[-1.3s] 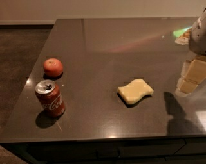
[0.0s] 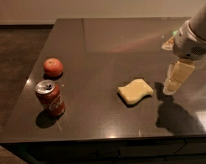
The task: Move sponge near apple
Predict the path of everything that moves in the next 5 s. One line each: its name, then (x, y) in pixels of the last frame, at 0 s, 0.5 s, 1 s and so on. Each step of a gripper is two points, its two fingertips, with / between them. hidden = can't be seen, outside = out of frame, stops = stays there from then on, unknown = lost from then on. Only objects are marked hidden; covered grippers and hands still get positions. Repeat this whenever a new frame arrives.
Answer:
yellow sponge: (136, 92) (136, 92) (136, 92) (136, 92) (134, 94) (132, 88) (126, 80) (119, 75) (106, 71) (95, 72) (87, 72)
robot gripper: (167, 93)/(163, 47) (159, 97)/(153, 55) (153, 103)/(146, 62) (147, 108)/(140, 70) (138, 103)/(136, 81) (136, 95)/(134, 79) (131, 86)/(129, 72) (123, 81)/(122, 67) (110, 78)/(109, 64) (99, 77)/(99, 64) (91, 77)/(92, 64)

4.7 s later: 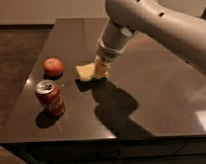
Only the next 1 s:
yellow sponge: (92, 72) (86, 72) (82, 72)
robot gripper: (96, 77)/(96, 64) (90, 77)/(90, 64) (86, 77)/(86, 64)

